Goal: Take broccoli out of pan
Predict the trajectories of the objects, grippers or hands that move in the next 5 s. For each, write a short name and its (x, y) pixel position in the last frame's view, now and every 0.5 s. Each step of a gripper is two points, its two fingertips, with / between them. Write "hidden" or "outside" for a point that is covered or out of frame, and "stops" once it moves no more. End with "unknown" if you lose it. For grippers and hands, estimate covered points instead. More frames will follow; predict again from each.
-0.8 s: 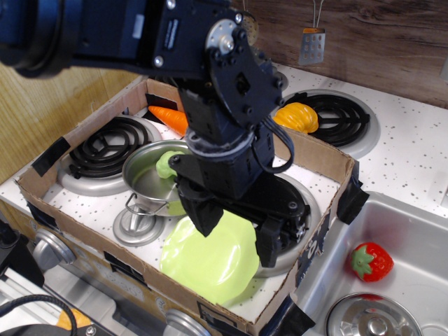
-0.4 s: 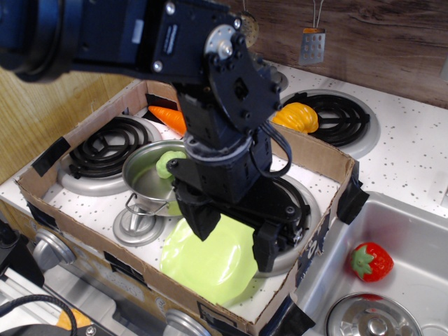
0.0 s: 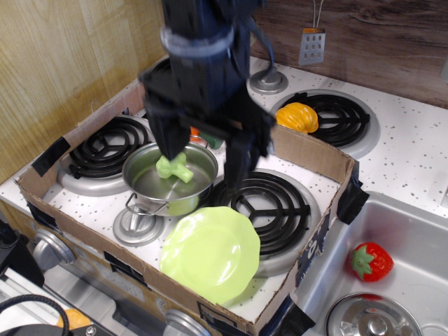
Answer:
green toy broccoli: (174, 167) (174, 167) (174, 167) (174, 167) (173, 167) (172, 168) hidden hidden hidden hidden (136, 70)
small steel pan: (170, 177) (170, 177) (170, 177) (170, 177) (170, 178) (170, 180) (170, 179) (169, 177) (163, 174) stops
black robot gripper: (170, 159)/(234, 187) (125, 119)/(180, 152) (125, 128)/(173, 157) (133, 147)/(174, 171) (141, 166)/(182, 187) (148, 182)/(190, 200) (154, 181)/(188, 199) (163, 182)/(181, 193) (153, 153)/(169, 161) (130, 115)/(145, 123) (108, 92)/(121, 100)

